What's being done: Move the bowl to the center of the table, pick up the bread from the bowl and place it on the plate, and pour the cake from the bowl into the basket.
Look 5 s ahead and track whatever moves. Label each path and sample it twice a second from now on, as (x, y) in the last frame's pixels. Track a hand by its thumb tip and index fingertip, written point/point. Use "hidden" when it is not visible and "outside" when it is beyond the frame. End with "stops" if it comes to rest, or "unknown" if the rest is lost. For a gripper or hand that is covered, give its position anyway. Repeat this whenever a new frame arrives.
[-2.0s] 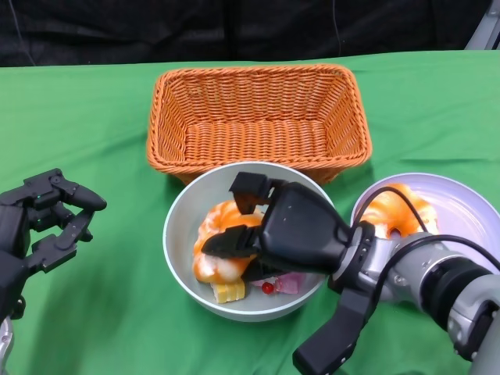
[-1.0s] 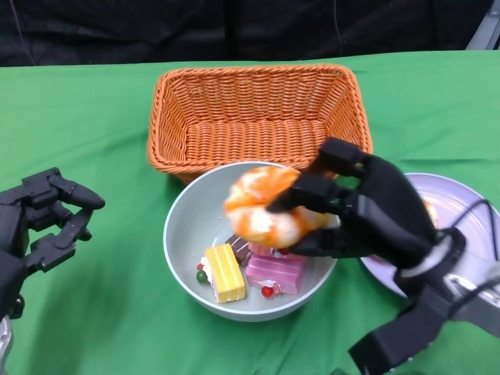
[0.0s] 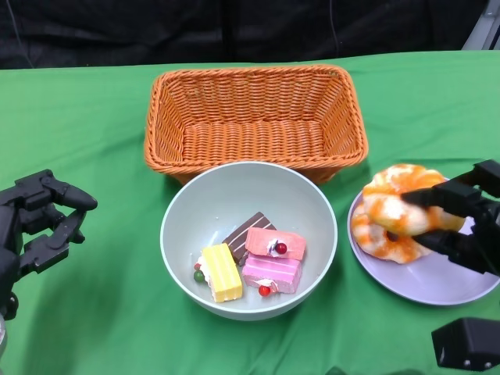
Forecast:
orange glazed ring bread: (412, 201) (437, 204) (449, 208) (437, 213) (428, 214) (432, 214) stops
orange glazed ring bread: (396, 223) (396, 223) (395, 223) (385, 222) (375, 220) stops
purple plate: (429, 239) (429, 239) (427, 239) (418, 238) (407, 238) stops
left robot hand: (83, 212)/(96, 205) (81, 209)/(96, 202) (81, 208)/(96, 201) (81, 208)/(96, 201) (81, 208)/(96, 201) (81, 208)/(96, 201) (87, 211)/(101, 201) (117, 236)/(133, 204) (139, 285)/(173, 216) (150, 284)/(200, 239) (159, 281)/(203, 260)
right robot hand: (413, 237)/(401, 197) (432, 232)/(425, 191) (444, 232)/(436, 192) (441, 237)/(426, 200) (424, 230)/(412, 187) (399, 212)/(394, 154) (381, 194)/(379, 136) (390, 191)/(375, 182) (399, 227)/(384, 219) (396, 233)/(380, 227) (391, 235)/(376, 229)

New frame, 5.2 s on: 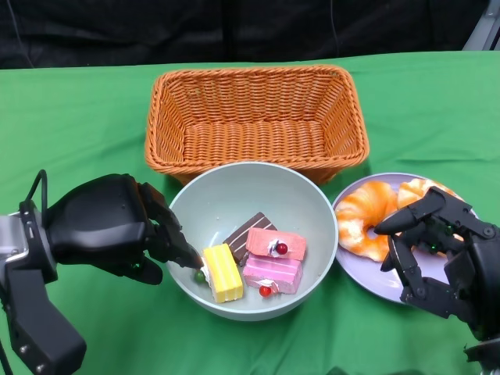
pale blue bowl: (250, 241) (250, 241) (250, 241) (251, 240) (257, 239) (263, 237) (269, 229) (288, 184) (329, 114) (355, 51) (348, 22)
yellow cake slice: (222, 273) (222, 273) (222, 273) (223, 272) (230, 271) (237, 270) (245, 262) (250, 243) hidden hidden hidden
magenta striped cake slice: (273, 275) (273, 275) (273, 275) (274, 274) (280, 270) (286, 265) (294, 255) (301, 236) hidden hidden (272, 66)
salmon pink cake slice: (277, 244) (277, 244) (277, 244) (277, 243) (281, 241) (285, 239) (289, 230) (295, 209) hidden hidden (330, 90)
chocolate cake slice: (252, 238) (252, 238) (252, 238) (252, 239) (253, 240) (254, 242) (255, 237) (258, 216) hidden hidden hidden
left robot hand: (161, 278)/(202, 266) (175, 290)/(209, 284) (180, 297)/(211, 294) (183, 298)/(214, 293) (195, 298)/(221, 282) (207, 298)/(229, 271) (217, 292)/(235, 257) (234, 244)/(245, 200) (278, 161)/(278, 95) (307, 86)/(298, 24) (299, 26)/(278, 7)
right robot hand: (390, 237)/(374, 230) (385, 239)/(370, 232) (383, 240)/(367, 233) (381, 238)/(366, 232) (381, 237)/(366, 231) (382, 237)/(367, 230) (383, 236)/(368, 229) (384, 237)/(370, 229) (383, 239)/(369, 231) (381, 243)/(366, 235) (380, 246)/(365, 239)

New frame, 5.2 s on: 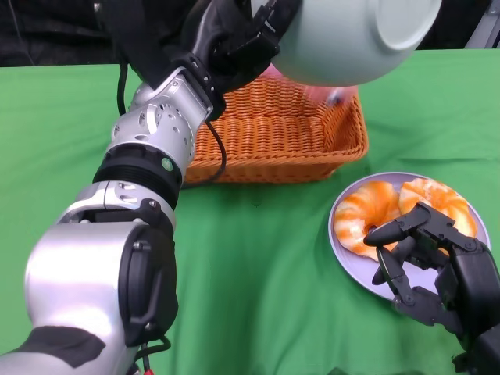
pale blue bowl: (345, 11) (343, 8) (340, 6) (330, 17) (295, 81) (253, 139) (195, 172) (191, 214) (185, 246) (174, 239) (170, 238)
magenta striped cake slice: (272, 66) (247, 88) (222, 109) (202, 127) hidden hidden hidden hidden (202, 127) stops
salmon pink cake slice: (330, 90) (312, 101) (294, 113) (279, 122) hidden hidden (279, 122) stops
left robot hand: (295, 2)/(270, 0) (289, 1)/(264, 0) (284, 0)/(258, 0) (272, 20)/(250, 14) (235, 118)/(230, 87) (195, 206)/(203, 157) (154, 252)/(160, 214) (148, 292)/(157, 261) (140, 320)/(151, 301) (129, 316)/(153, 301) (129, 324)/(175, 270)

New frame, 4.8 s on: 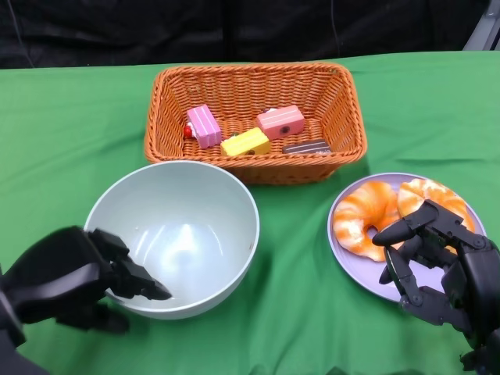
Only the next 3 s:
left robot hand: (128, 325)/(171, 295) (130, 322)/(180, 231) (127, 198)/(136, 177) (130, 226)/(141, 223) (126, 284)/(134, 281) (101, 253)/(107, 249) (82, 229)/(86, 223)
right robot hand: (387, 247)/(372, 240) (385, 248)/(370, 241) (387, 250)/(373, 243) (398, 247)/(384, 241) (401, 293)/(387, 288) (406, 289)/(394, 284) (410, 287)/(399, 280)

